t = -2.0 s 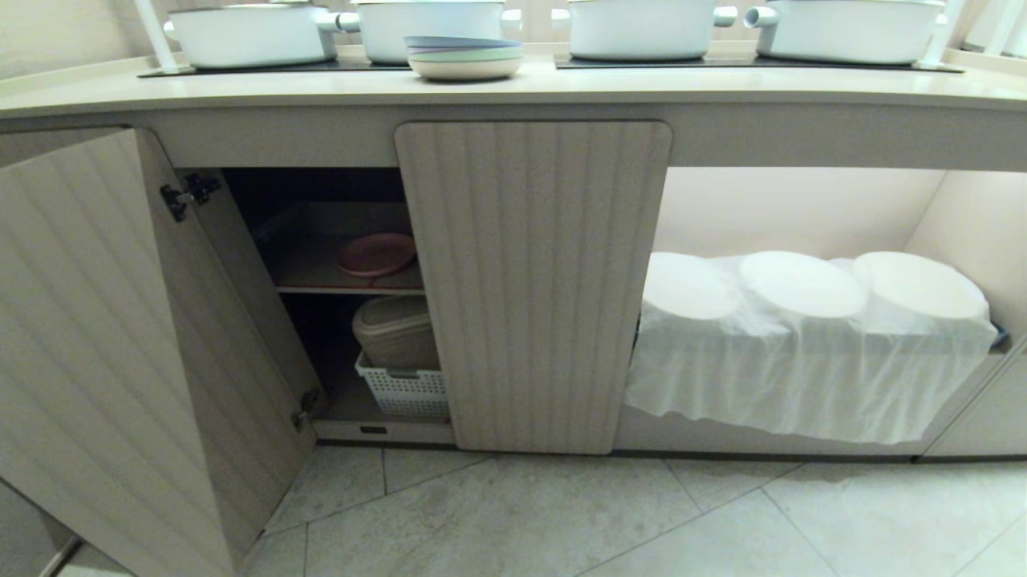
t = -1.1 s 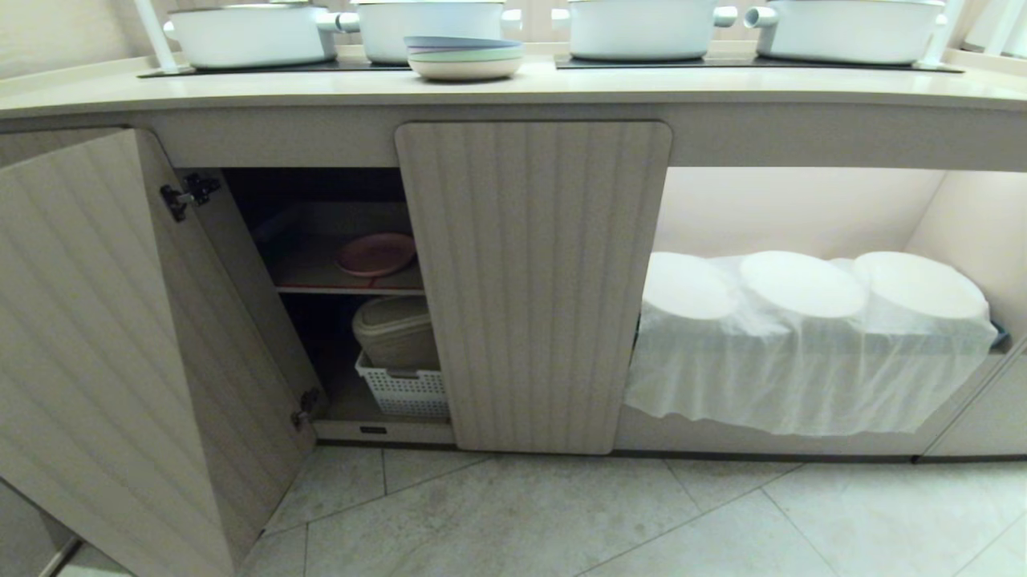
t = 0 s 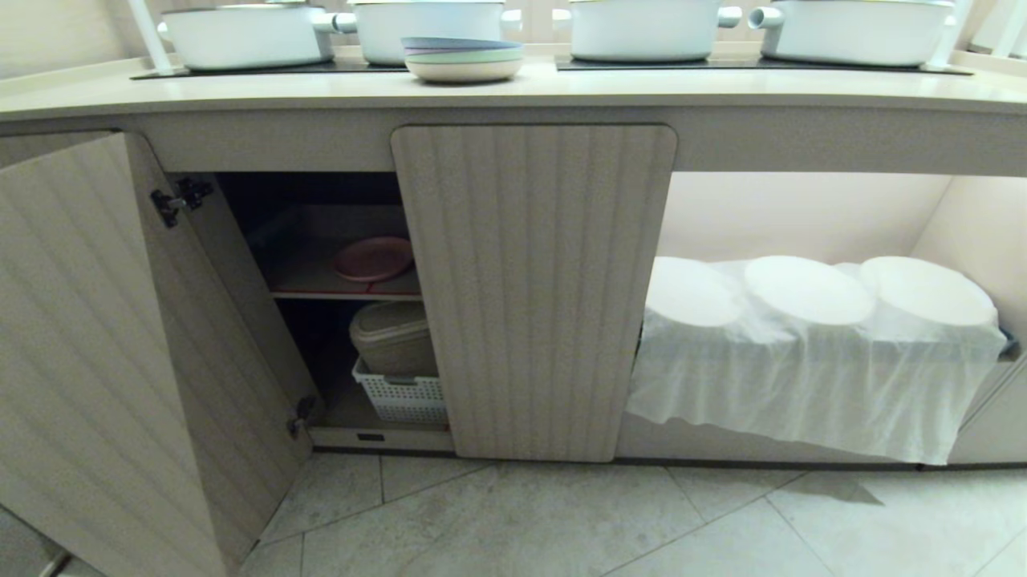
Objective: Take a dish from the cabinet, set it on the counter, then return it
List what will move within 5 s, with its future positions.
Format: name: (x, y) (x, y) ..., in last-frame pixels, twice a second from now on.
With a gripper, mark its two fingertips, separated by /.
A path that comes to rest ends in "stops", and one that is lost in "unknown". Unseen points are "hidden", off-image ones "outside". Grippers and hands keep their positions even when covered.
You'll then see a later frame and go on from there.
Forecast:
pink plate: (374, 260) (360, 282) (349, 298) (346, 303) (343, 307) (340, 310) (377, 311) (400, 312) stops

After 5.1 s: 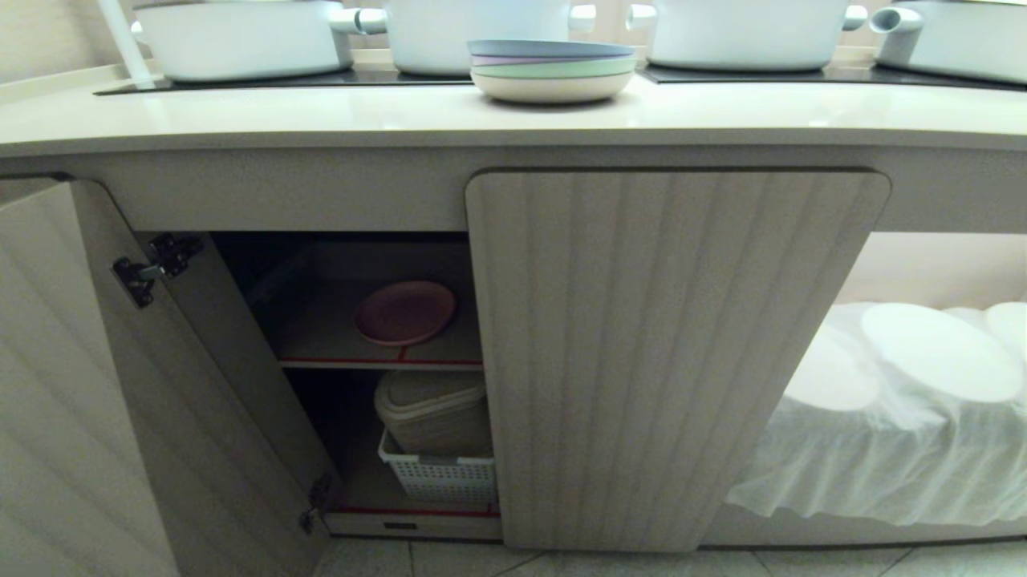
robot's left gripper: outside outside (38, 561)/(42, 563) (176, 433)/(180, 434) (296, 391)/(298, 392) (334, 361)/(336, 361) (358, 361)/(360, 361) (371, 339)/(373, 339) (381, 329)/(382, 329) (382, 335)/(384, 335) (387, 324)/(389, 324)

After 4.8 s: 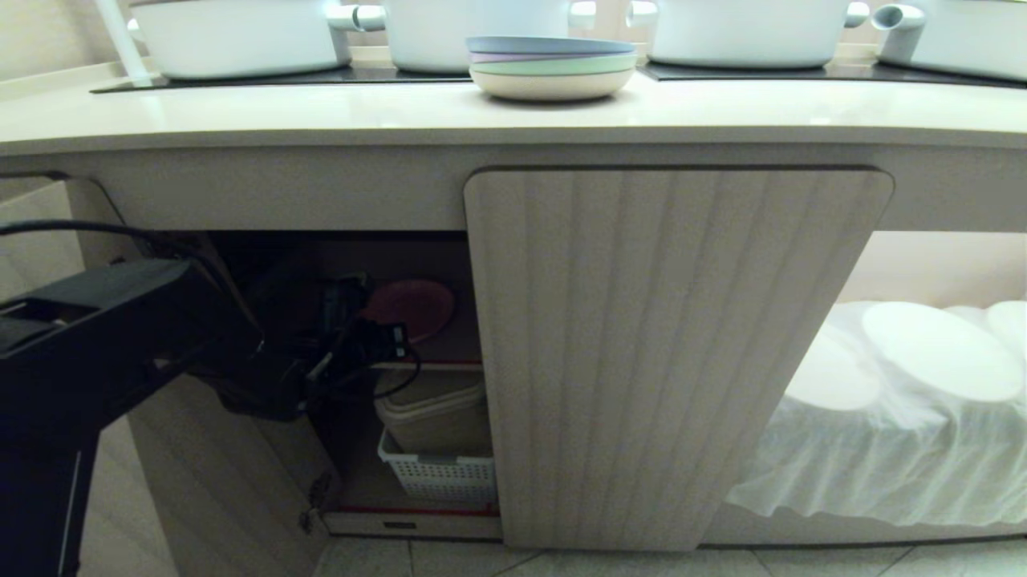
robot's left gripper: (384, 330)/(386, 330) (389, 328)/(391, 327) (386, 328)/(388, 327) (380, 322)/(382, 321) (374, 326)/(376, 325) (360, 328)/(379, 319) (349, 332)/(390, 314) (343, 342)/(392, 321) (337, 348)/(390, 324) (334, 353)/(388, 327) (337, 344)/(390, 318)

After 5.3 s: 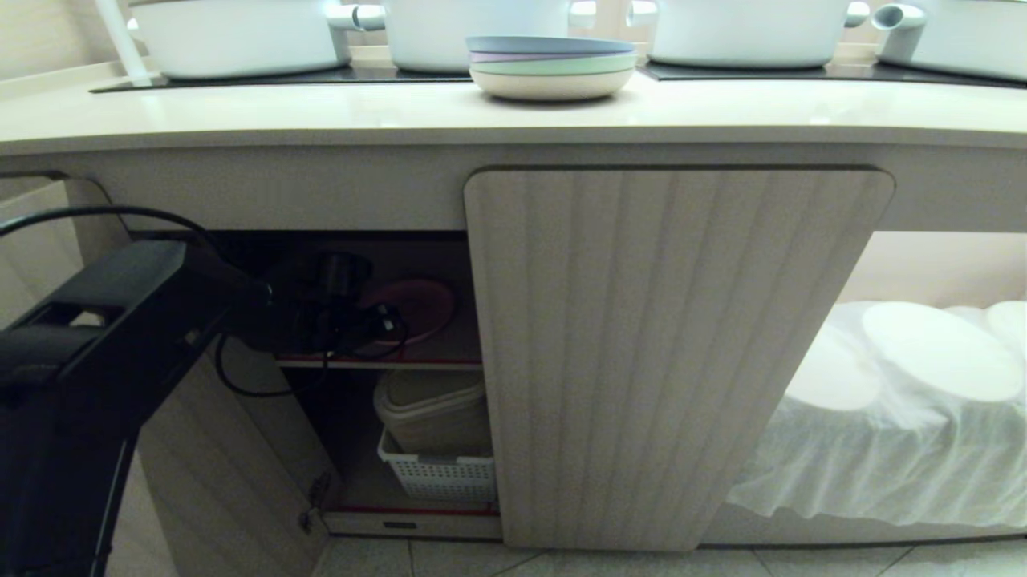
pink plate: (404, 313) (404, 313) (404, 313) (404, 313) (405, 312) (408, 311) (413, 308) (424, 302) stops
robot's left gripper: (337, 344)/(389, 319) (333, 348)/(385, 321) (335, 345)/(386, 318) (337, 348)/(387, 320) (342, 339)/(391, 311) (343, 342)/(392, 315) (354, 329)/(384, 313) (368, 323)/(370, 322) stops

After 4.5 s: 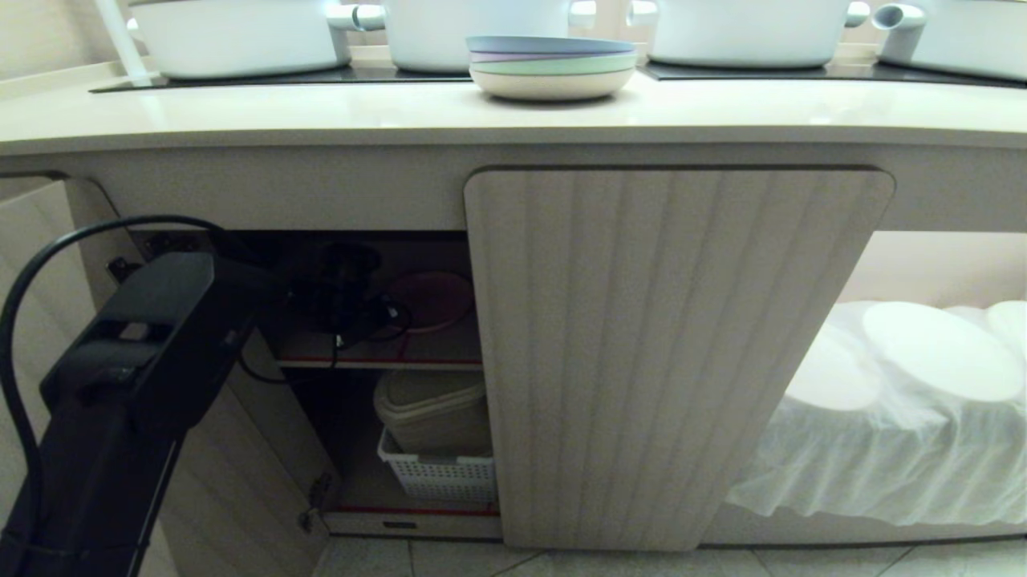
robot's left gripper: (366, 324)/(367, 323) (367, 320)/(368, 319) (363, 324)/(375, 317) (354, 327)/(386, 305) (353, 327)/(393, 300) (353, 336)/(396, 309) (349, 339)/(395, 313) (348, 339)/(395, 312) (361, 326)/(386, 312) (373, 319)/(374, 318) (372, 319)/(373, 318)

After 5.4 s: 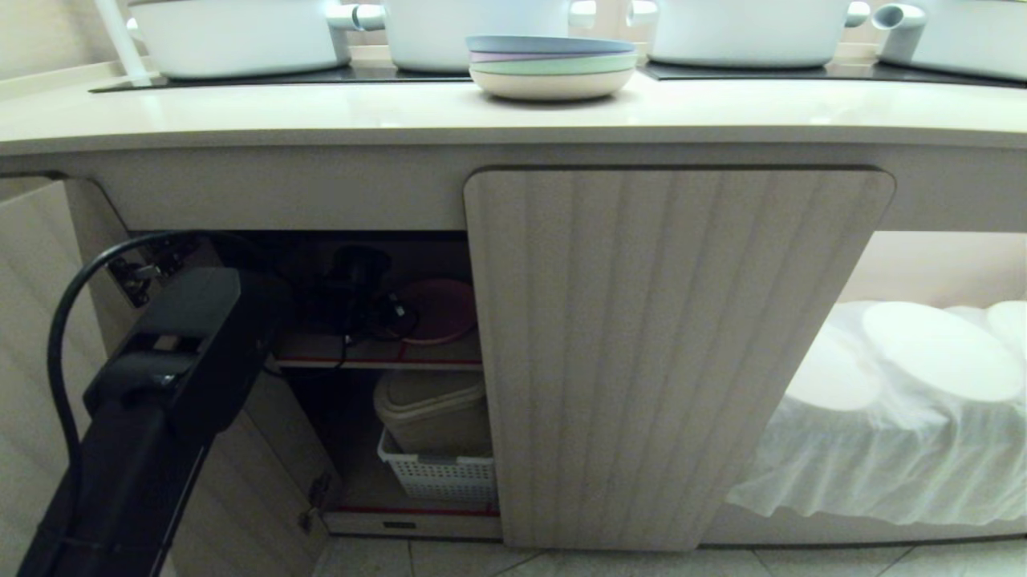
pink plate: (432, 311) (428, 320) (425, 329) (421, 339) (418, 350) (414, 359) (410, 369) (405, 381) (400, 391) (395, 400) (393, 410)
robot's left gripper: (370, 321)/(371, 320) (365, 337)/(367, 336) (360, 346)/(361, 345) (358, 349)/(359, 348) (352, 361)/(354, 360) (342, 373)/(344, 372) (338, 380)/(339, 379) (333, 387)/(334, 386) (322, 402)/(323, 400) (314, 412)/(316, 410) (310, 421)/(312, 420)

